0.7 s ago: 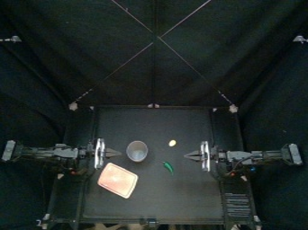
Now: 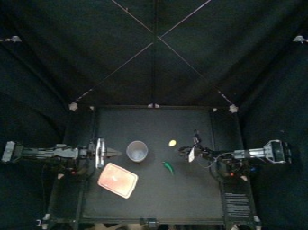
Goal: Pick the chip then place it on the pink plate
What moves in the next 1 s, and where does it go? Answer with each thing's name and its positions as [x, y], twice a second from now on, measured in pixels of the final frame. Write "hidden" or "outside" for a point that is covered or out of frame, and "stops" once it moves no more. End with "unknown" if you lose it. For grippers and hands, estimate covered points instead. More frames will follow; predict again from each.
robot's right gripper: [180, 149] [176, 147] [173, 145]

